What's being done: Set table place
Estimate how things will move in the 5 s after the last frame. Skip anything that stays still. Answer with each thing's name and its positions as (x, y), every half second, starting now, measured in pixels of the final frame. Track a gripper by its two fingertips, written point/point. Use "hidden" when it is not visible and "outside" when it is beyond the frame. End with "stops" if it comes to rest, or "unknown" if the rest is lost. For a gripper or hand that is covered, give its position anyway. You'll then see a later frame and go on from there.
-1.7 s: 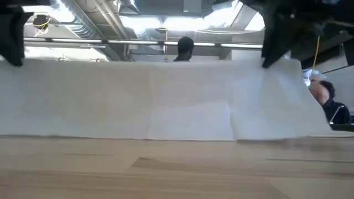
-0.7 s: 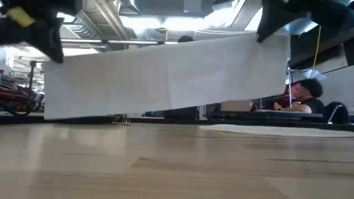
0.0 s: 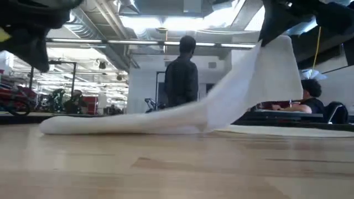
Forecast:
white cloth napkin: (209, 102) (208, 102) (207, 101) (201, 96) (195, 91) (190, 89) (188, 95) (190, 101) (200, 115) (200, 134) (185, 138)
left gripper: (43, 72)/(48, 71) (47, 88)/(56, 85) (52, 98)/(65, 94) (61, 87)/(70, 84) (70, 76)/(76, 74) (73, 71)/(76, 70) (38, 104)/(42, 102) (2, 130)/(6, 129) (4, 128)/(8, 127) (6, 131)/(11, 130) (6, 130)/(11, 129)
right gripper: (259, 44)/(263, 46) (260, 45)/(264, 48) (262, 46)/(265, 49) (261, 46)/(265, 48) (261, 46)/(265, 48) (261, 46)/(264, 48) (261, 46)/(264, 48) (263, 49)/(267, 51) (280, 58)/(285, 60) (322, 87)/(327, 89) (353, 121)/(353, 121)

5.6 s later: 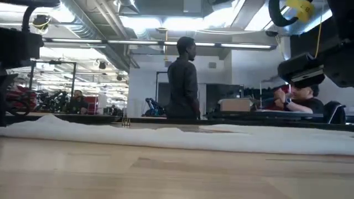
white cloth napkin: (183, 138) (180, 138) (177, 138) (179, 137) (183, 137) (190, 137) (202, 137) (204, 137) (209, 138) stops
left gripper: (1, 127)/(6, 127) (0, 119)/(5, 117) (23, 122)/(32, 117) (39, 124)/(53, 121) (50, 126)/(69, 126) (67, 123)/(81, 123) (96, 118)/(102, 119) (114, 92)/(118, 90) (117, 81)/(121, 78) (88, 95)/(93, 93) (59, 109)/(66, 107)
right gripper: (353, 127)/(353, 127) (353, 127)/(353, 127) (353, 132)/(353, 132) (337, 117)/(340, 117) (318, 101)/(324, 101) (329, 124)/(336, 124) (348, 127)/(353, 127) (335, 129)/(341, 129) (353, 144)/(353, 143) (350, 141)/(353, 141) (346, 139)/(353, 139)

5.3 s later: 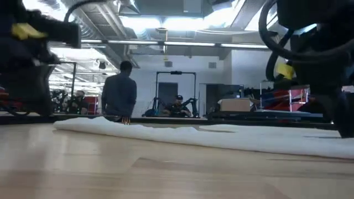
white cloth napkin: (209, 138) (211, 138) (222, 140) (239, 146) (254, 156) (260, 158) stops
left gripper: (42, 117)/(49, 116) (52, 132)/(57, 131) (71, 131)/(77, 130) (91, 130)/(96, 128) (116, 127)/(119, 125) (138, 116)/(141, 113) (135, 106)/(138, 103) (130, 85)/(134, 82) (126, 64)/(129, 61) (123, 52)/(127, 49) (123, 52)/(127, 49)
right gripper: (343, 138)/(352, 138) (342, 138)/(352, 138) (341, 138)/(351, 137) (342, 139)/(352, 138) (345, 141)/(353, 140) (345, 142)/(353, 142) (342, 130)/(352, 130) (347, 137)/(353, 137) (351, 145)/(353, 145) (353, 148)/(353, 148) (353, 143)/(353, 143)

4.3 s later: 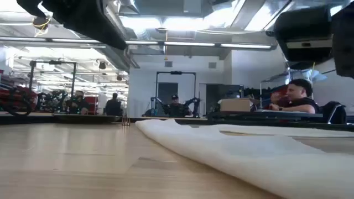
white cloth napkin: (258, 158) (258, 158) (258, 158) (249, 134) (237, 92) (234, 80) (217, 80) (196, 86) (182, 101) (176, 111) (181, 120)
left gripper: (123, 51)/(127, 49) (123, 52)/(127, 49) (123, 52)/(127, 49) (119, 48)/(123, 45) (114, 34)/(118, 31) (117, 17)/(120, 14) (120, 4)/(123, 1) stops
right gripper: (353, 149)/(353, 149) (353, 145)/(353, 145) (353, 141)/(353, 141) (337, 99)/(339, 100) (300, 24)/(305, 25) (265, 0)/(269, 0) (222, 6)/(227, 6) (191, 24)/(195, 25) (176, 60)/(180, 61) (169, 82)/(173, 83) (171, 88)/(178, 91)

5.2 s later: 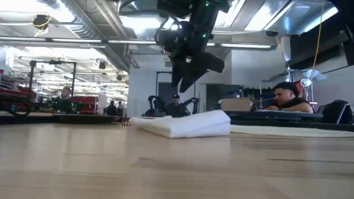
white cloth napkin: (184, 125) (184, 125) (184, 125) (184, 125) (185, 125) (187, 125) (185, 125) (182, 125) (177, 125) stops
left gripper: (119, 4)/(123, 1) (114, 64)/(117, 61) (114, 115)/(118, 112) (124, 123)/(128, 121) (130, 131)/(134, 129) (138, 131)/(142, 128) (145, 125)/(149, 122) (146, 120)/(152, 115) stops
right gripper: (173, 88)/(181, 93) (208, 73)/(215, 75) (243, 51)/(247, 51) (253, 58)/(258, 58) (237, 118)/(242, 118) (230, 123)/(236, 123) (226, 122)/(232, 123) (216, 120)/(222, 121) (215, 132)/(221, 135) (211, 133)/(216, 137) (208, 122)/(212, 131)

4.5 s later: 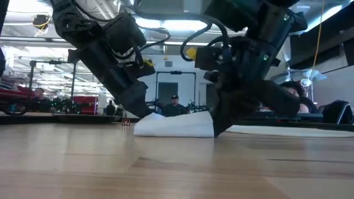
white cloth napkin: (175, 125) (175, 125) (174, 125) (166, 125) (163, 125) (162, 125) (162, 126) (162, 127) (161, 128) stops
left gripper: (147, 118)/(153, 113) (146, 118)/(152, 113) (146, 118)/(152, 113) (149, 115)/(155, 111) (153, 114)/(159, 110) (157, 109)/(162, 105) (161, 99)/(165, 95) (164, 88)/(167, 85) (161, 103)/(165, 100) (159, 123)/(164, 121) (168, 120)/(173, 117)
right gripper: (211, 133)/(216, 137) (208, 122)/(212, 131) (205, 112)/(209, 125) (196, 118)/(199, 125) (177, 113)/(183, 119) (165, 110)/(175, 116) (167, 116)/(181, 123) (170, 121)/(187, 129) stops

